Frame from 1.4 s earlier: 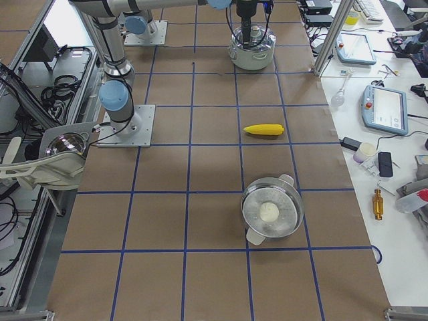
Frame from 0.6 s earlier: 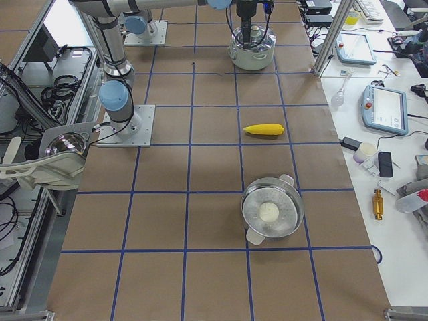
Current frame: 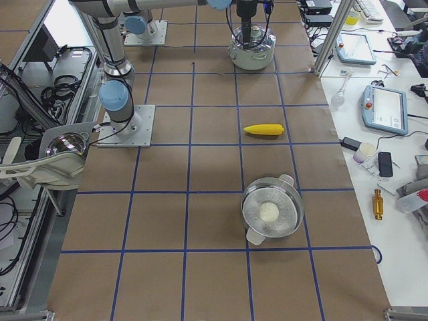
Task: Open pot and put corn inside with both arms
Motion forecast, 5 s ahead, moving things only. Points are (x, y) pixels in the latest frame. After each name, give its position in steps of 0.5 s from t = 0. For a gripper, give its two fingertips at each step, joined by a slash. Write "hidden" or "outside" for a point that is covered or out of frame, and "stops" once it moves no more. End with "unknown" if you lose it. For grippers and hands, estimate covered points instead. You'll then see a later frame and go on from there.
right gripper: (246, 48)/(246, 41) (246, 48)/(246, 41) (246, 48)/(246, 41) (246, 48)/(246, 41) (246, 48)/(246, 41) (246, 48)/(246, 41) (247, 49)/(247, 42) (249, 61)/(249, 53) (254, 80)/(254, 72) (259, 98)/(259, 90) (264, 117)/(264, 109)

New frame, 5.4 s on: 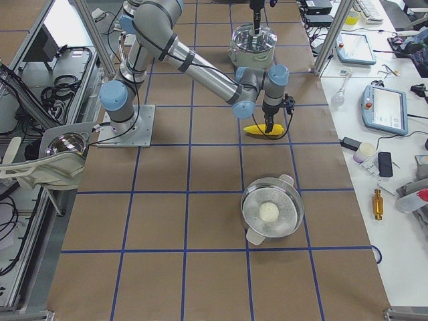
yellow corn cob: (264, 130) (268, 124) (272, 116) (278, 62) (270, 50) (260, 42) (255, 39) (254, 45) stops
glass pot lid: (254, 37) (252, 21) (250, 6) (239, 12) (237, 16) (235, 19) stops
right gripper: (268, 134)/(268, 126) (270, 128)/(270, 121) (271, 121)/(271, 114) (278, 67)/(276, 60) (271, 54)/(269, 48) (262, 45)/(260, 40) (257, 40)/(255, 34) (257, 38)/(255, 32) (254, 41)/(253, 35) (248, 50)/(248, 43) (246, 51)/(246, 44)
left gripper: (256, 34)/(256, 29) (253, 17)/(253, 14) (250, 2)/(250, 0) (239, 8)/(239, 4) (237, 12)/(237, 8) (235, 15)/(235, 11) (234, 17)/(234, 13) outside outside outside outside

